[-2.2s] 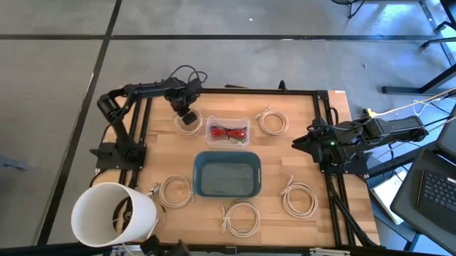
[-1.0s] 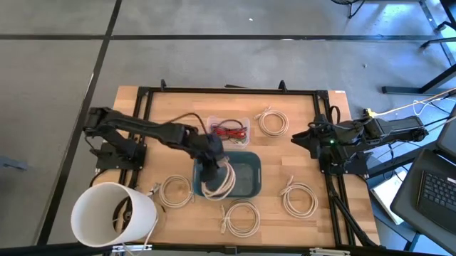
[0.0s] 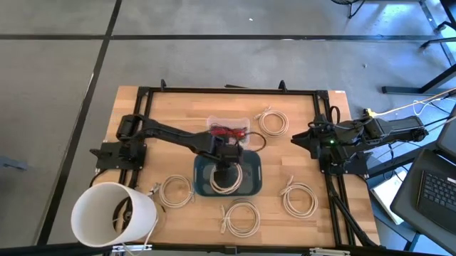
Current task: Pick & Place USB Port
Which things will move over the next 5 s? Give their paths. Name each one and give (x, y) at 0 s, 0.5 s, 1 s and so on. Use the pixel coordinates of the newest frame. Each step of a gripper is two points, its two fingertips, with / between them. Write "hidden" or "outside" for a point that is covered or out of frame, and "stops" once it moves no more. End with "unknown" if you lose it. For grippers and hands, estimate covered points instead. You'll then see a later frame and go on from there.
coiled white USB cable: (176, 191) (176, 191) (176, 191) (176, 191) (176, 191) (176, 191) (176, 191) (174, 192) (171, 193) (168, 178) (203, 148)
robot's left gripper: (228, 160)/(228, 162) (229, 164)/(228, 165) (233, 163)/(232, 170) (233, 162)/(232, 171) (194, 150)/(195, 160) (173, 173)/(174, 181) (171, 175)/(171, 183) (169, 177)/(169, 182) (172, 180)/(172, 181) (165, 161)/(165, 162) (196, 129)/(197, 130)

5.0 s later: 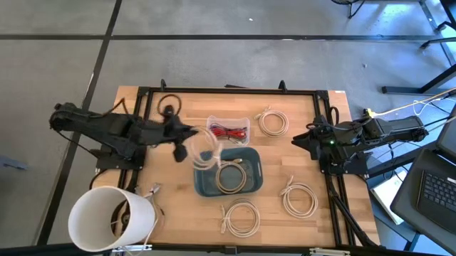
coiled white USB cable: (203, 148) (221, 159) (227, 175) (228, 174) (230, 172) stops
robot's left gripper: (196, 129)/(197, 130) (219, 142)/(220, 143) (227, 159)/(227, 160) (226, 159)/(226, 159) (229, 158)/(230, 163) (236, 153)/(236, 159) (203, 120)/(205, 125) (164, 119)/(166, 122) (173, 121)/(174, 122) (185, 122)/(185, 123) (188, 125)/(189, 128)
robot's right gripper: (292, 142)/(293, 138) (292, 142)/(293, 138) (292, 142)/(293, 139) (292, 142)/(293, 139) (292, 142)/(293, 139) (292, 142)/(294, 139) (292, 142)/(294, 138) (290, 139)/(292, 135) (290, 124)/(294, 121) (287, 107)/(293, 104) (291, 117)/(296, 114)

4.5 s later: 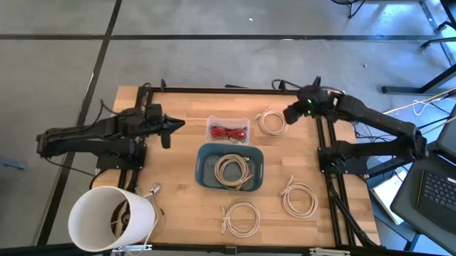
coiled white USB cable: (273, 123) (273, 123) (273, 123) (272, 123) (272, 123) (273, 123) (275, 122) (252, 142) (234, 164) (233, 171) (234, 173)
robot's right gripper: (287, 107)/(293, 104) (291, 117)/(296, 114) (284, 116)/(290, 114) (281, 115)/(292, 112) (280, 122)/(289, 118) (290, 120)/(291, 119) (293, 113)/(294, 112) (252, 135)/(252, 134) (236, 150)/(237, 148) (237, 154)/(238, 153) (237, 159)/(238, 158)

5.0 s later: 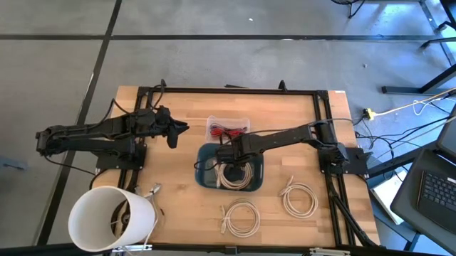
coiled white USB cable: (299, 199) (299, 199) (299, 199) (299, 199) (299, 199) (299, 199) (301, 199) (291, 174) (265, 157) (237, 162) (235, 166)
robot's right gripper: (237, 159)/(238, 158) (235, 161)/(237, 152) (264, 158)/(270, 148) (295, 191)/(303, 183) (295, 210)/(302, 203) (297, 219)/(301, 210) (300, 217)/(303, 211) (291, 198)/(292, 197) (245, 170)/(245, 169) (230, 174)/(230, 173) (228, 182)/(229, 181)

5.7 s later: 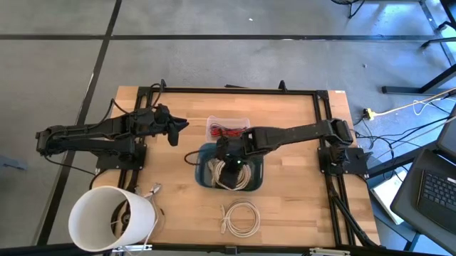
coiled white USB cable: (232, 174) (232, 174) (232, 174) (232, 174) (232, 174) (232, 174) (232, 174) (232, 183) stops
coiled white USB cable: (232, 171) (232, 171) (232, 171) (232, 171) (232, 171) (232, 171) (232, 171) (232, 181) stops
coiled white USB cable: (231, 172) (231, 172) (231, 172) (231, 172) (231, 172) (231, 172) (231, 172) (230, 181) stops
teal plastic bin: (229, 168) (229, 168) (229, 168) (229, 168) (229, 168) (229, 168) (229, 168) (229, 177) stops
robot's right gripper: (220, 180)/(222, 173) (255, 190)/(259, 183) (257, 197)/(263, 193) (266, 203)/(271, 197) (255, 215)/(260, 211) (250, 212)/(255, 209) (250, 211)/(257, 206) (252, 213)/(257, 209) (251, 213)/(256, 210) (249, 226)/(256, 224) (245, 220)/(254, 217)

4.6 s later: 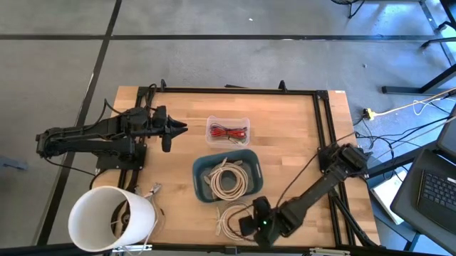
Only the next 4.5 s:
coiled white USB cable: (237, 221) (237, 221) (238, 223) (246, 216) (231, 184) (229, 180) (227, 176) (225, 173) stops
robot's right gripper: (245, 224)/(253, 221) (246, 219)/(256, 216) (250, 225)/(252, 224) (261, 213)/(262, 213) (243, 166)/(243, 165) (238, 169)/(239, 169) (243, 166)/(244, 166) (238, 158)/(245, 152) (245, 152)/(251, 147) (251, 154)/(251, 153)

